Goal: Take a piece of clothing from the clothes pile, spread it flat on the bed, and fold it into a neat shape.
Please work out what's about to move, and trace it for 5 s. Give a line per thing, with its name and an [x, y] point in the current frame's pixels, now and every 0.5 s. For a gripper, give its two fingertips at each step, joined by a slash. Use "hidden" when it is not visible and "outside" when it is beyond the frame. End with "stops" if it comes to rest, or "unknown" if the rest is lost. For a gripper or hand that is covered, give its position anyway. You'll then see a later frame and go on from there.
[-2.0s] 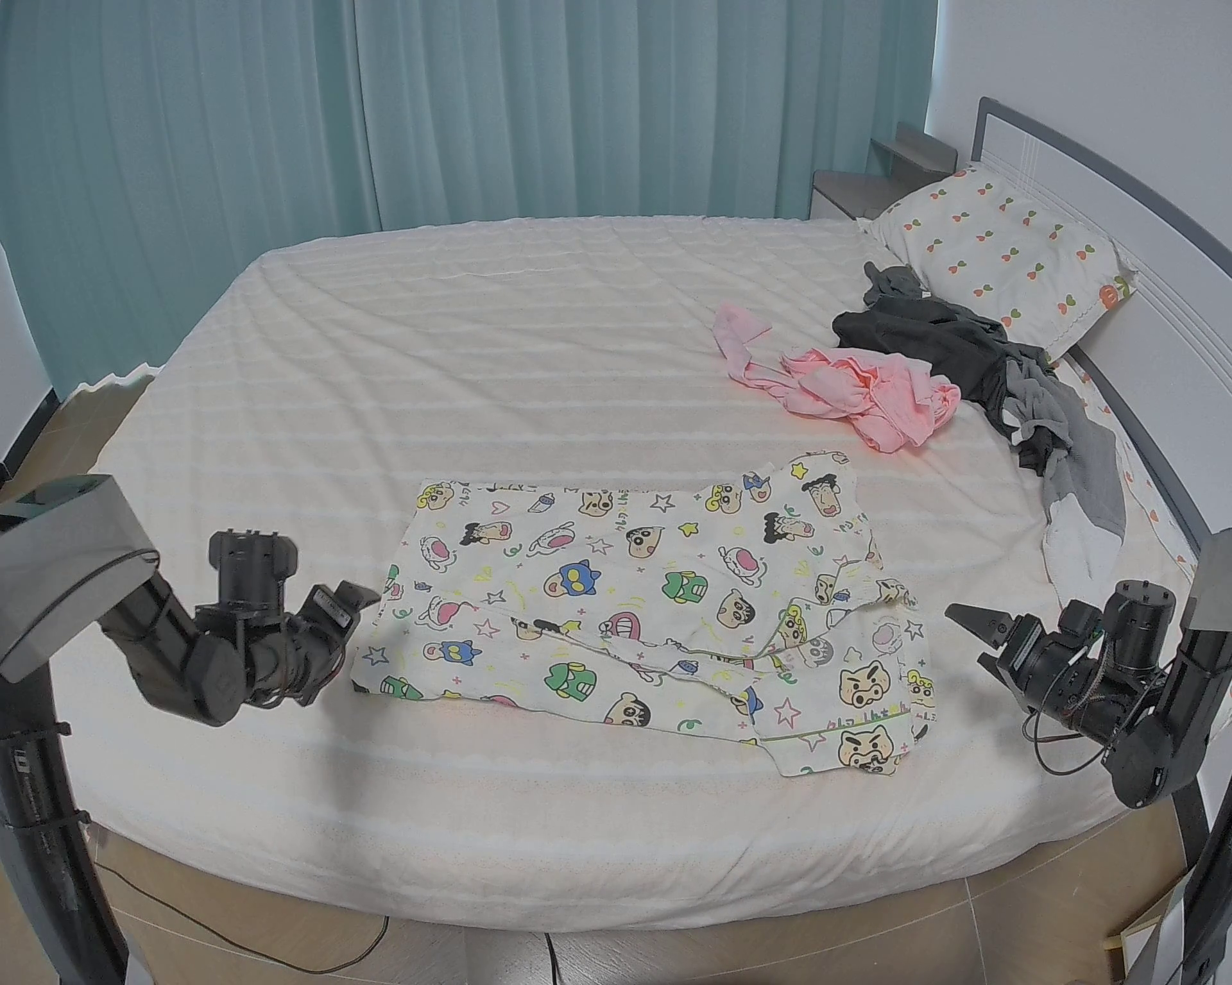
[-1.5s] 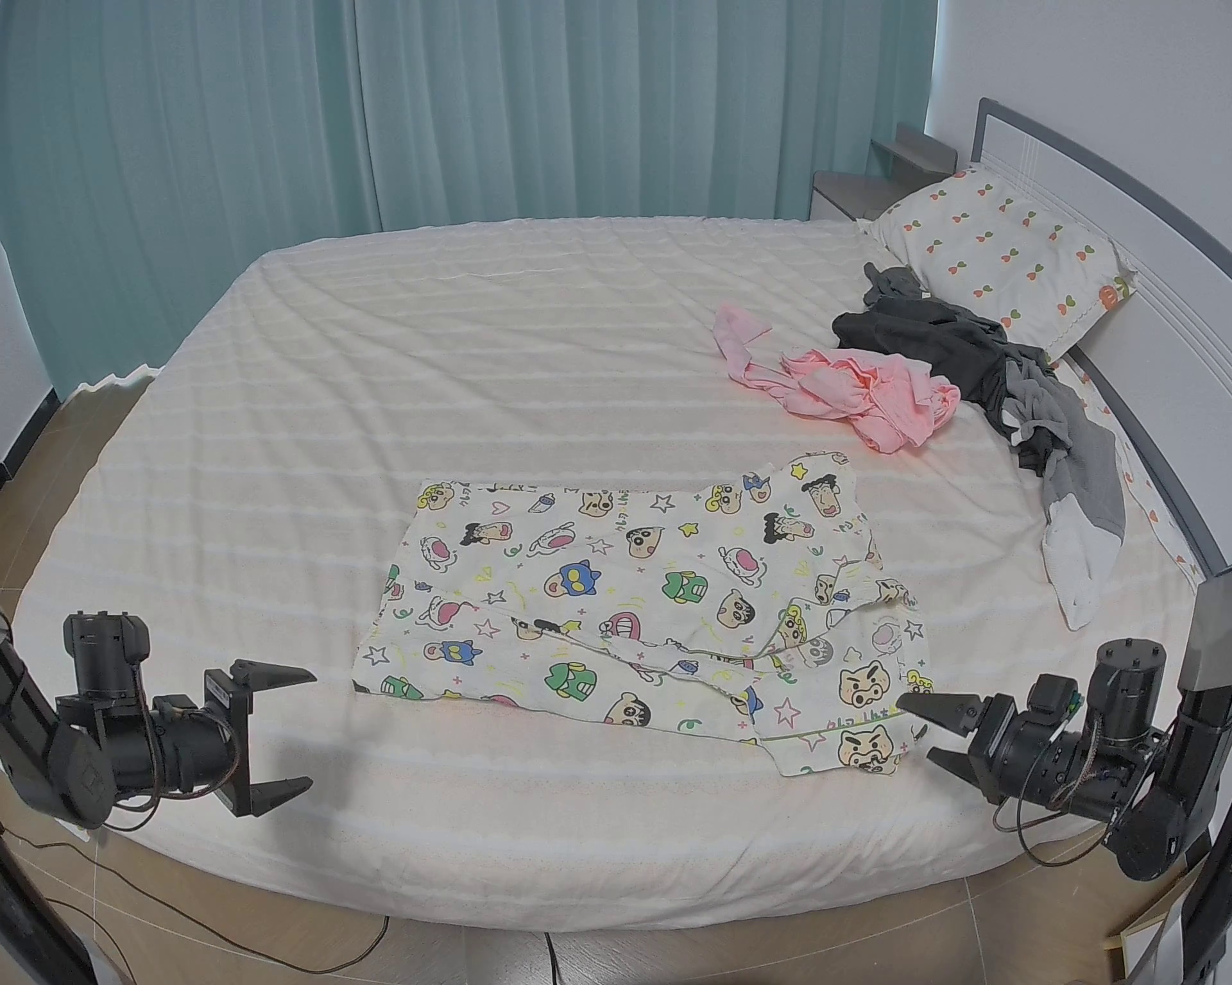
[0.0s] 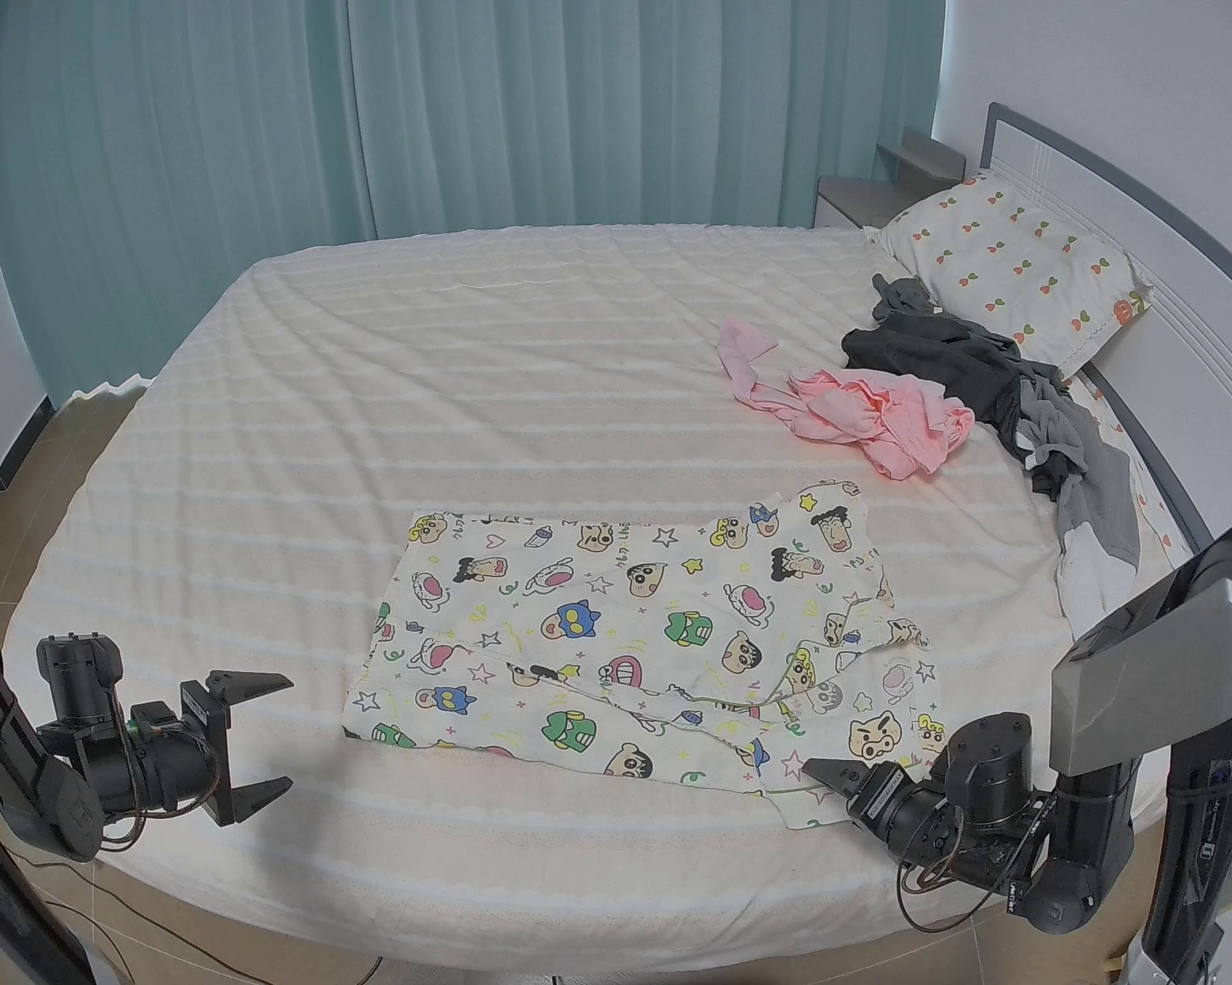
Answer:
robot's right gripper: [810, 767]/[859, 819] [804, 773]/[838, 806] [827, 792]/[830, 794] [828, 684]/[831, 686] [839, 575]/[842, 578] [837, 560]/[840, 562] [830, 604]/[834, 607] [820, 719]/[823, 721] [818, 791]/[822, 793] [780, 794]/[859, 818] [869, 749]/[930, 771]

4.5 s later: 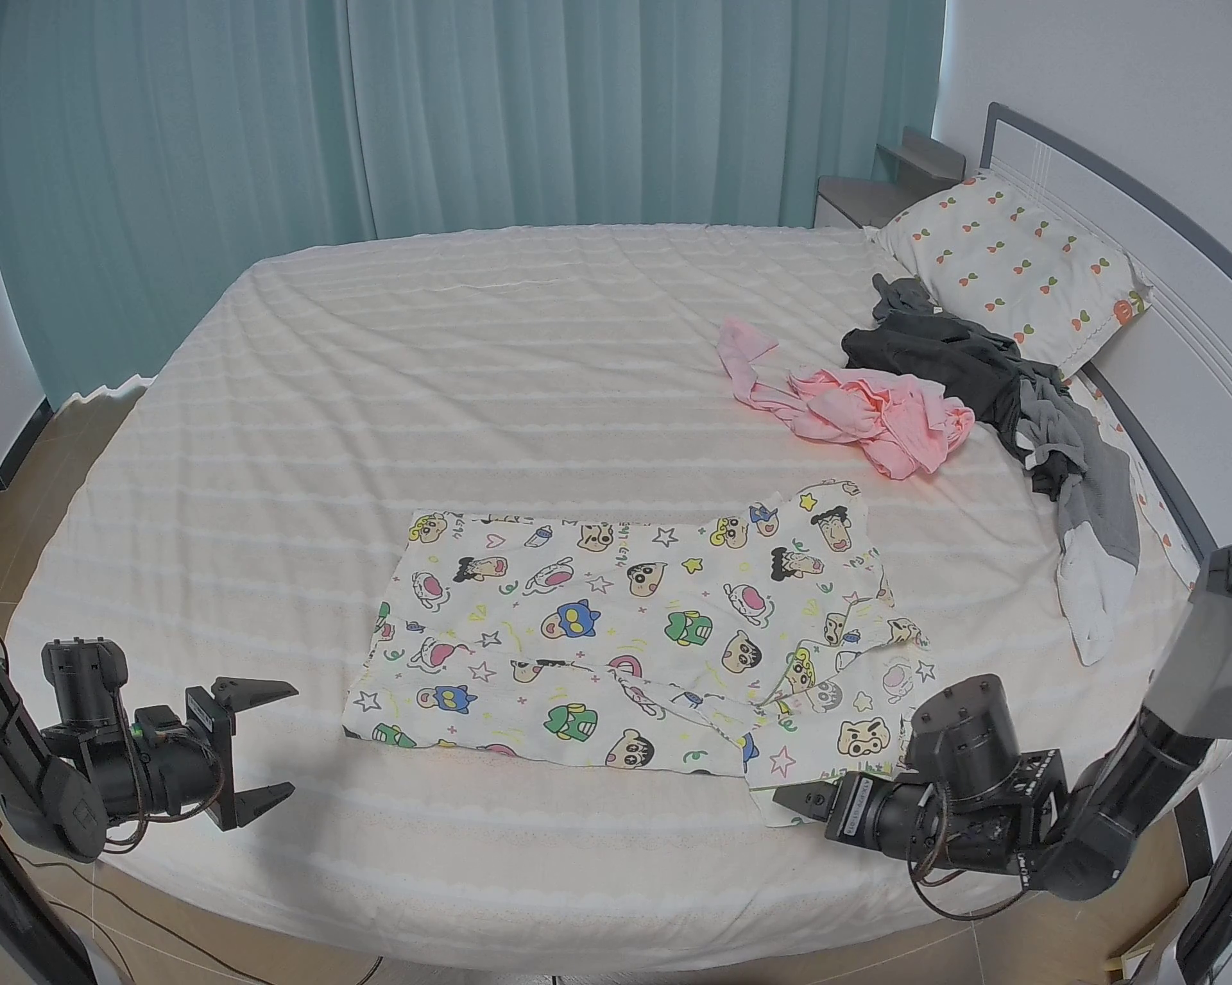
robot's right gripper: [780, 794]/[859, 818] [869, 749]/[930, 771] [875, 734]/[922, 733] [856, 725]/[898, 726] [878, 732]/[879, 732] [885, 662]/[886, 662] [882, 635]/[884, 635] [884, 656]/[886, 656] [878, 635]/[916, 645] [844, 641]/[882, 653] [816, 721]/[860, 736]

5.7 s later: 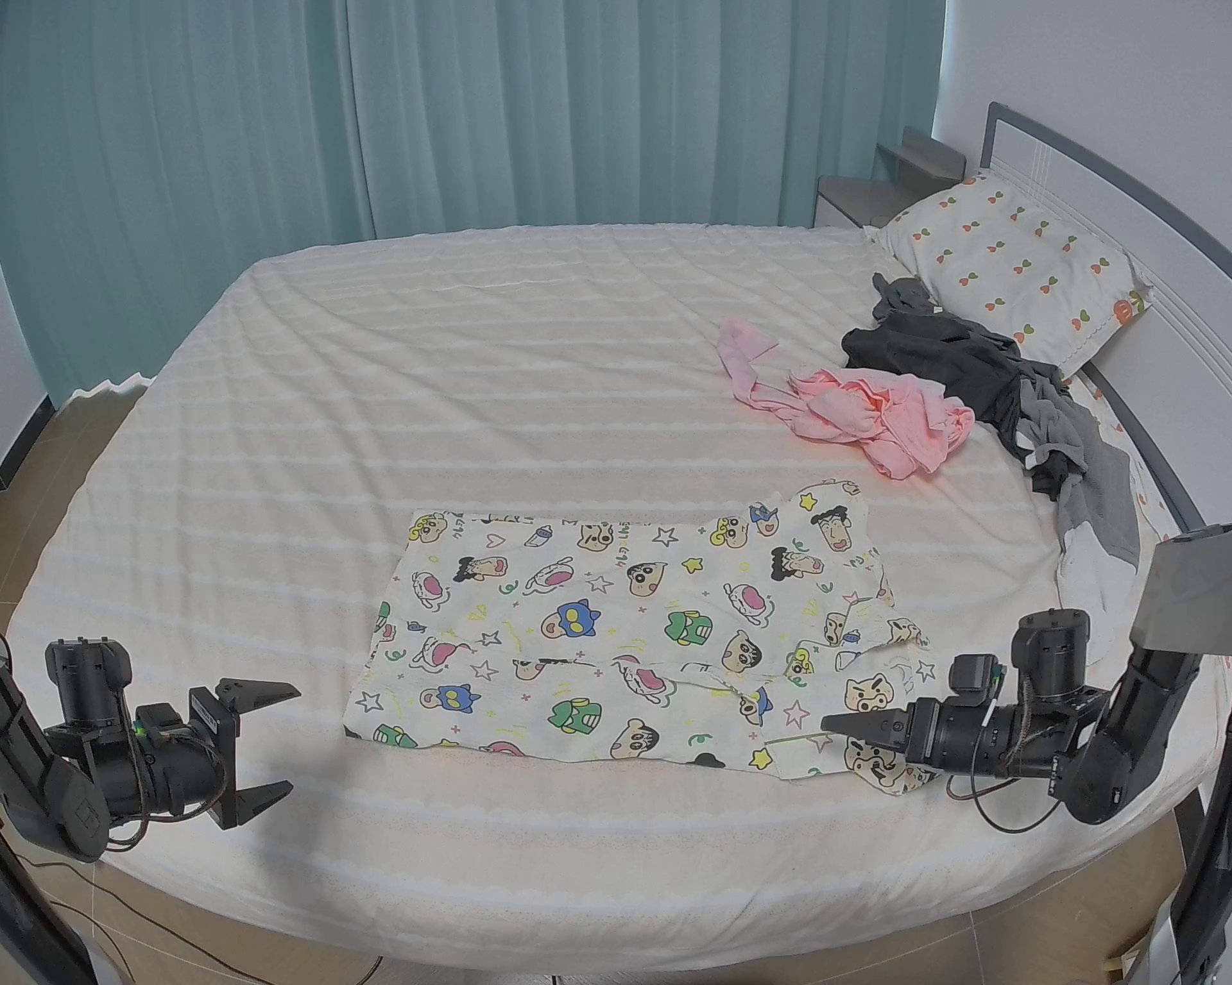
robot's left gripper: [289, 782]/[295, 693] [301, 678]/[346, 620] [353, 639]/[423, 623] [370, 648]/[439, 636] [377, 655]/[445, 648] [383, 666]/[428, 660] [392, 674]/[395, 674] [381, 692]/[384, 691] [355, 700]/[405, 694] [336, 700]/[400, 661] [332, 680]/[388, 625]
robot's right gripper: [825, 723]/[867, 740] [894, 729]/[930, 741] [906, 754]/[942, 751] [907, 765]/[942, 754] stops

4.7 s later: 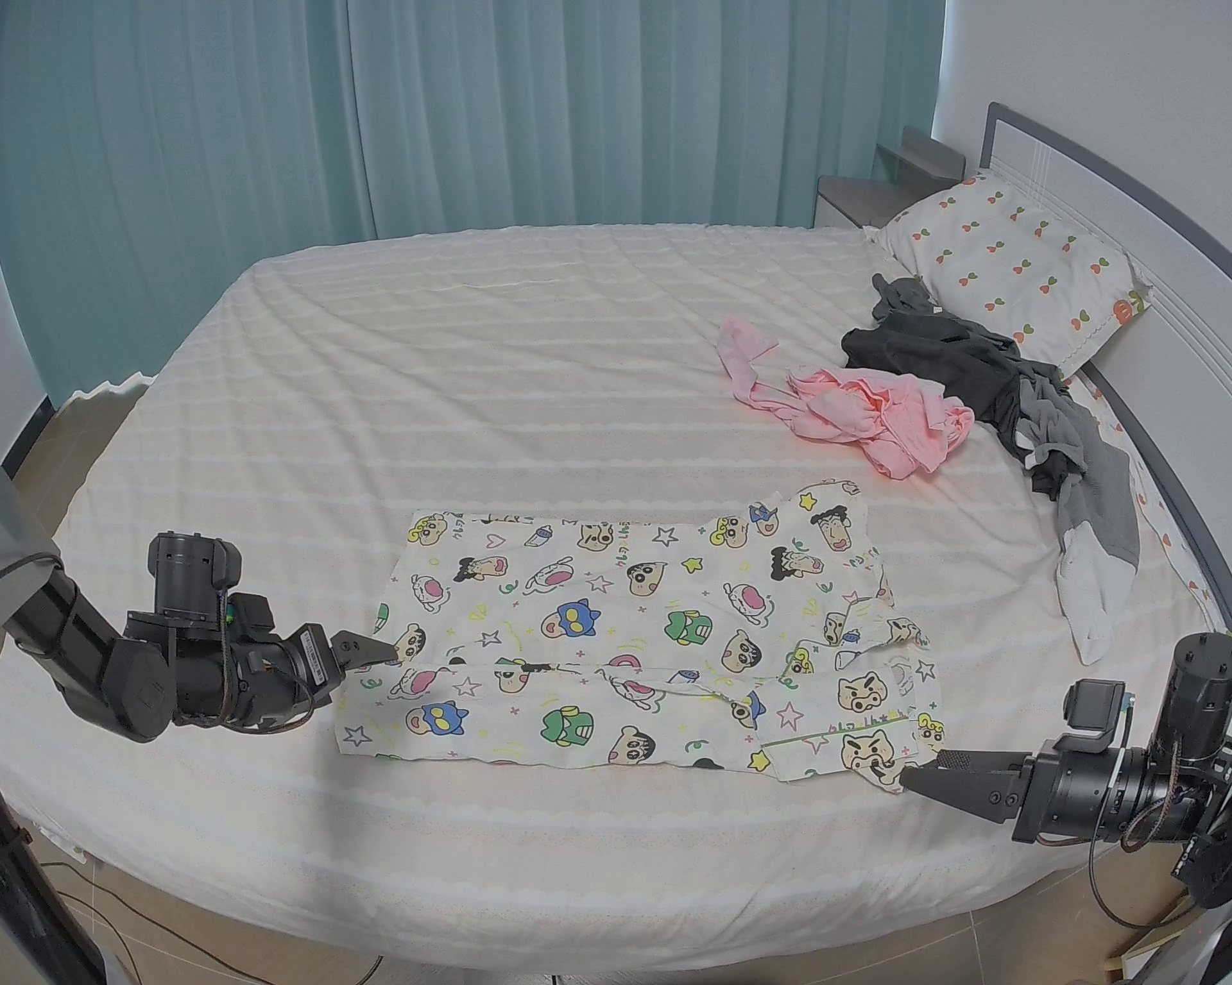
white cartoon-print shirt: [651, 643] [651, 650] [653, 710] [654, 716] [654, 720] [654, 719] [651, 716] [649, 714] [649, 714] [649, 709] [649, 701]
robot's left gripper: [330, 698]/[393, 656] [334, 672]/[391, 618] [337, 657]/[397, 605] [353, 600]/[421, 569] [384, 602]/[451, 581] [425, 608]/[446, 600] [418, 583]/[422, 582] [423, 570]/[426, 569] [428, 568]/[431, 566] [425, 566]/[428, 564] [415, 545]/[418, 544]
robot's right gripper: [905, 774]/[940, 759] [909, 771]/[943, 755] [912, 768]/[946, 751] [905, 781]/[941, 761] [897, 790]/[934, 770] [888, 795]/[927, 778] [885, 631]/[932, 652] [847, 549]/[903, 576] [803, 579]/[863, 600] [838, 574]/[842, 575] [846, 534]/[849, 535]

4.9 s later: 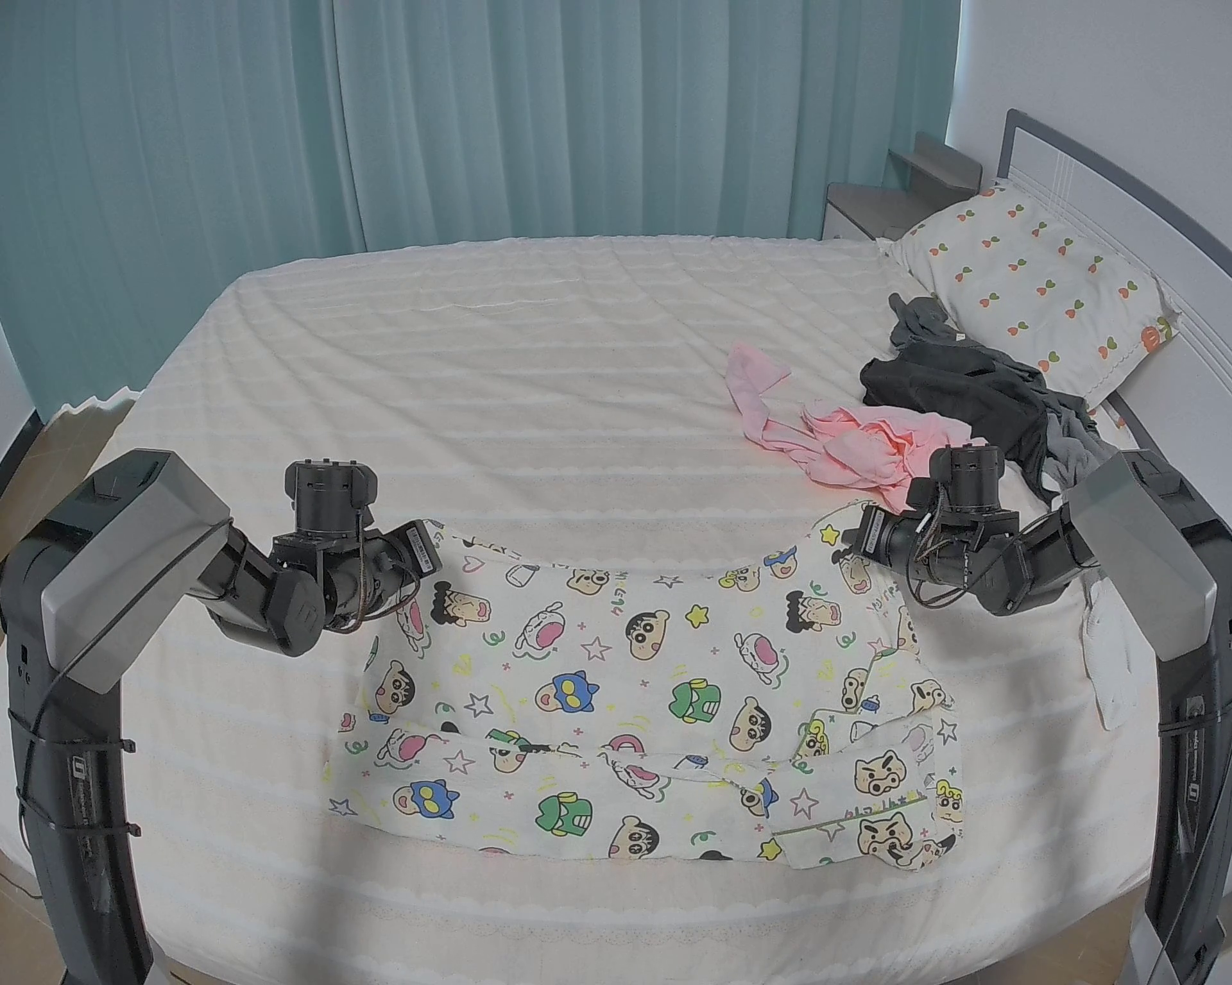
white cartoon-print shirt: [649, 702] [649, 698] [649, 712] [649, 733] [649, 756] stops
robot's left gripper: [419, 553]/[422, 552] [409, 550]/[412, 549] [406, 562]/[410, 561] [398, 596]/[402, 595] [386, 674]/[389, 674] [353, 730]/[425, 721] [314, 689]/[379, 672] [346, 692]/[412, 671] [361, 663]/[427, 644] [368, 685]/[429, 668] [394, 685]/[397, 684]
robot's right gripper: [845, 537]/[848, 538] [852, 536]/[855, 538] [862, 563]/[864, 564] [873, 622]/[874, 622] [874, 686]/[877, 686] [862, 723]/[905, 722] [924, 692]/[969, 694] [948, 681]/[992, 682] stops

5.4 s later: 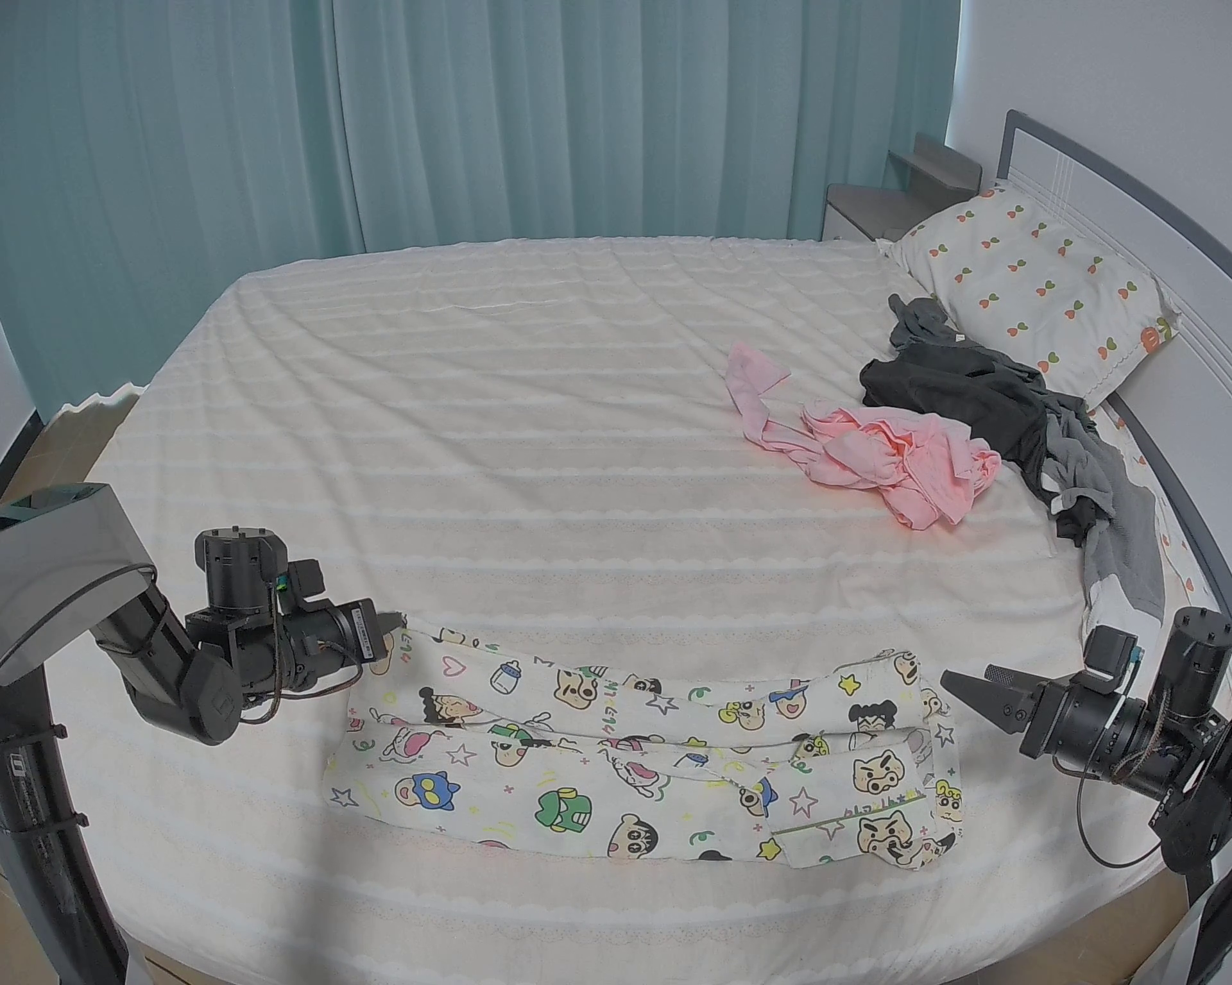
robot's left gripper: [396, 619]/[399, 619] [397, 567]/[400, 566] [393, 640]/[396, 641] [384, 720]/[387, 722] [340, 754]/[402, 768] [313, 737]/[345, 695] [312, 761]/[323, 703] [314, 772]/[326, 716] [315, 777]/[331, 726] [318, 784]/[335, 736] [318, 787]/[336, 738]
robot's right gripper: [946, 677]/[988, 673] [946, 676]/[989, 672] [946, 678]/[988, 674] [943, 684]/[985, 680] [939, 693]/[981, 690] [906, 657]/[956, 673] [849, 631]/[910, 646] [849, 666]/[865, 666] [871, 678]/[874, 677] [878, 688]/[881, 687] [880, 768]/[882, 766]

